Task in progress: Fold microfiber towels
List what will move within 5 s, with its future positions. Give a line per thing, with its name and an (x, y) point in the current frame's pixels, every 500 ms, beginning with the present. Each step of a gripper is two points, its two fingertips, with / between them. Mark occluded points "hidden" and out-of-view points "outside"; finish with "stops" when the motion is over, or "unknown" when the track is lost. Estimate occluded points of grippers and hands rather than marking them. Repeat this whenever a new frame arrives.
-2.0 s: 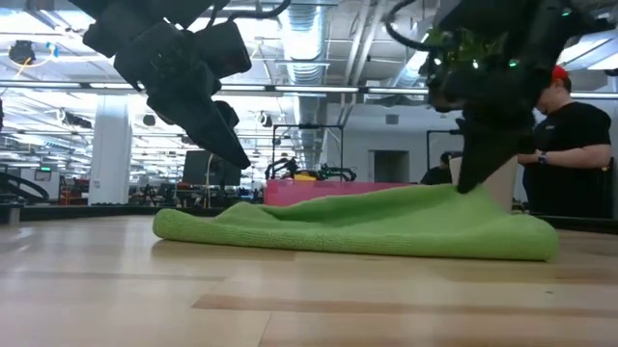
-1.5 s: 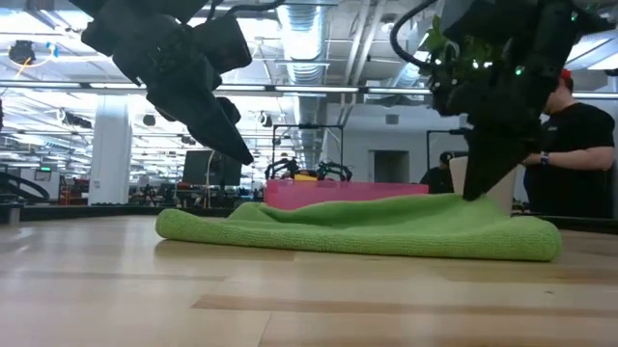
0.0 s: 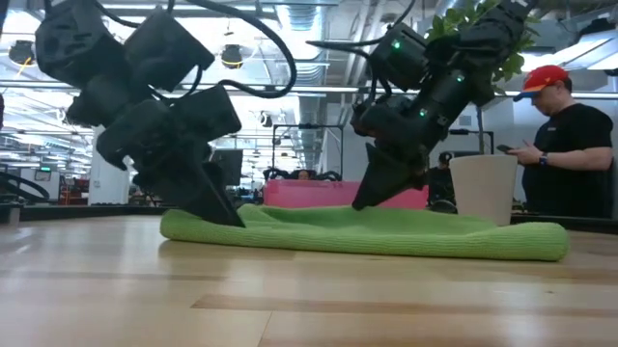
green microfiber towel: (365, 232) (365, 233) (365, 234) (359, 234) (351, 234) (350, 234) (354, 235) (358, 235) (365, 235) stops
robot's left gripper: (241, 238)/(226, 232) (239, 241)/(225, 235) (237, 243)/(222, 236) (231, 236)/(210, 225) (226, 227)/(205, 216) (220, 193)/(198, 177) (209, 238)/(187, 239) (210, 242)/(189, 245) (226, 186)/(207, 177) (240, 193)/(222, 187) (239, 194)/(222, 189)
robot's right gripper: (356, 208)/(360, 211) (363, 187)/(365, 188) (401, 166)/(403, 174) (475, 216)/(463, 216) (510, 241)/(496, 234) (510, 240)/(499, 234) (501, 202)/(491, 200) (507, 252)/(500, 244) (506, 199)/(499, 195) (540, 235)/(516, 221) (568, 264)/(541, 247)

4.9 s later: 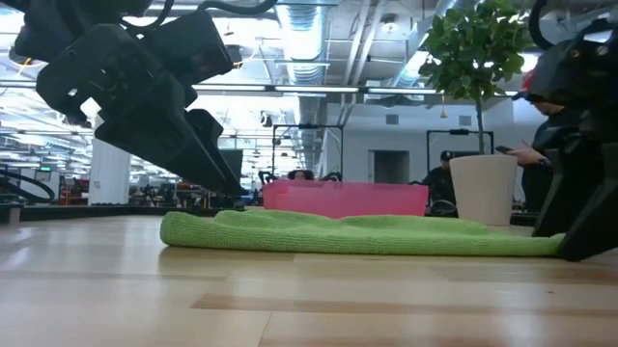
green microfiber towel: (363, 235) (359, 235) (340, 229) (323, 210) (304, 199) (266, 203) (245, 214) (231, 222) stops
robot's left gripper: (239, 194)/(222, 189) (240, 193)/(221, 190) (229, 196)/(204, 190) (199, 212)/(168, 213) (201, 214)/(173, 222) (200, 216)/(172, 225) (197, 218)/(170, 226) (165, 170)/(135, 163) (164, 137)/(136, 119) (144, 170)/(116, 161) (144, 174)/(118, 167)
robot's right gripper: (567, 260)/(539, 243) (555, 259)/(548, 254) (481, 190)/(479, 188) (360, 125)/(359, 125) (306, 109)/(305, 109) (242, 126)/(242, 125) (203, 177)/(204, 175) (187, 173)/(191, 170) (211, 196)/(222, 193) (228, 179)/(237, 177) (248, 208)/(255, 205)

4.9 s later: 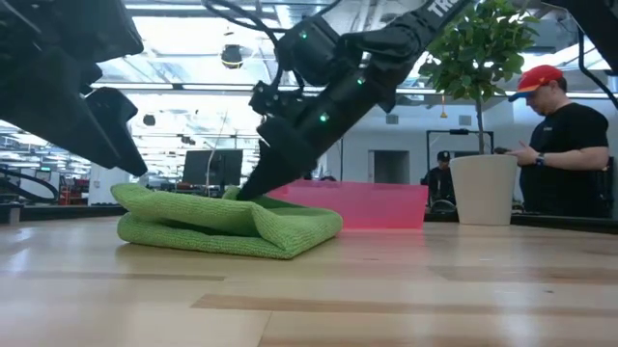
green microfiber towel: (228, 223) (230, 222) (243, 223) (245, 222) (246, 223) (235, 225) (197, 227) (150, 229) (157, 229) (165, 229) (169, 229)
pink plastic bin: (345, 204) (345, 204) (345, 204) (349, 204) (384, 190) (406, 203) (419, 207) (428, 207) stops
robot's left gripper: (144, 174)/(117, 167) (146, 173)/(120, 166) (177, 149)/(162, 142) (244, 159)/(238, 151) (227, 242)/(209, 248) (196, 245)/(166, 248) (80, 230)/outside (151, 131)/(110, 101) (132, 230)/(81, 223) (138, 223)/(90, 214) (148, 208)/(99, 193)
robot's right gripper: (241, 200)/(249, 197) (256, 202)/(257, 202) (272, 212)/(276, 211) (301, 177)/(308, 177) (332, 218)/(339, 216) (326, 159)/(332, 162) (354, 175)/(358, 174) (318, 171)/(323, 172) (288, 211)/(296, 211) (290, 224)/(298, 222) (296, 211)/(304, 209)

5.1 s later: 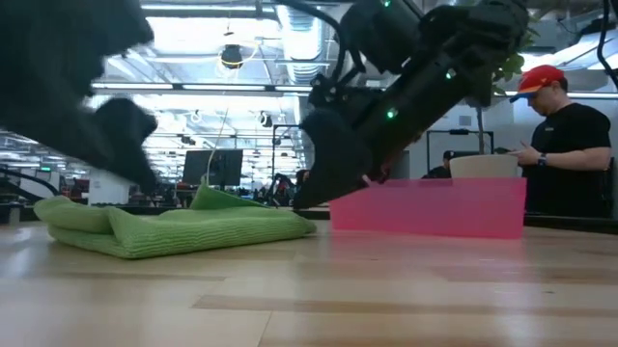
pink plastic bin: (428, 207) (427, 207) (427, 207) (400, 206) (378, 205) (378, 205) (376, 205) (349, 205) (331, 204) stops
robot's left gripper: (160, 188)/(111, 169) (184, 202)/(157, 199) (156, 217)/(113, 215) (139, 230)/(89, 230) (103, 250)/(35, 253) (100, 251)/(22, 258) (103, 249)/(25, 255) (103, 249)/(25, 255) (110, 249)/(33, 257) (112, 250)/(36, 255) (95, 257)/(8, 263)
robot's right gripper: (295, 206)/(303, 205) (320, 182)/(328, 180) (362, 171)/(368, 167) (313, 184)/(318, 183) (273, 118)/(277, 119) (436, 163)/(436, 161) (497, 207)/(498, 200) (429, 196)/(432, 190) (355, 135)/(360, 134) (294, 158)/(300, 158) (279, 173)/(285, 174)

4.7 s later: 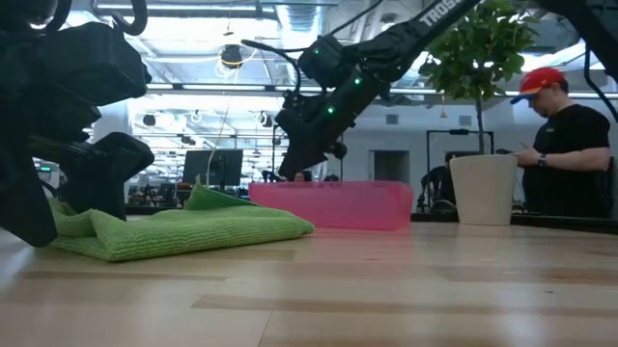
green microfiber towel: (171, 230) (155, 233) (138, 235) (124, 237) (119, 236) (123, 234) (128, 232) stops
pink plastic bin: (331, 204) (324, 204) (317, 204) (311, 204) stops
robot's left gripper: (104, 253)/(23, 258) (90, 259)/outside (86, 261)/outside outside outside (86, 223)/outside (56, 222)/outside (17, 151)/outside outside outside outside/(17, 197)
robot's right gripper: (280, 173)/(286, 173) (277, 184)/(282, 184) (257, 179)/(261, 182) (269, 116)/(273, 122) (214, 172)/(221, 176) (265, 208)/(273, 208) (294, 161)/(308, 166) (242, 169)/(267, 183) (229, 197)/(257, 209) (222, 199)/(252, 211) (221, 206)/(251, 218)

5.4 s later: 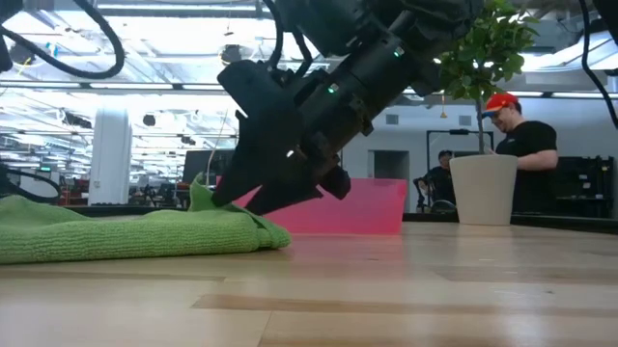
green microfiber towel: (130, 231) (130, 225) (130, 220) (144, 209) (214, 180) (284, 151) (312, 155) (311, 179) (311, 204) (311, 214) (311, 214)
robot's left gripper: outside outside/(26, 215) (10, 235)/(36, 223) (80, 178)/(81, 178) (184, 87)/(184, 87) (257, 108)/(257, 108) (268, 156)/(268, 156) (264, 176)/(265, 176) (260, 174)/(270, 175) (264, 121)/(274, 113) (212, 116)/(213, 95)
robot's right gripper: (217, 201)/(247, 214) (210, 227)/(243, 238) (225, 241)/(234, 243) (233, 180)/(234, 180) (295, 108)/(296, 109) (342, 135)/(343, 135) (359, 170)/(360, 169) (355, 173)/(357, 173) (353, 175)/(362, 174) (394, 137)/(402, 138) (419, 141)/(425, 149)

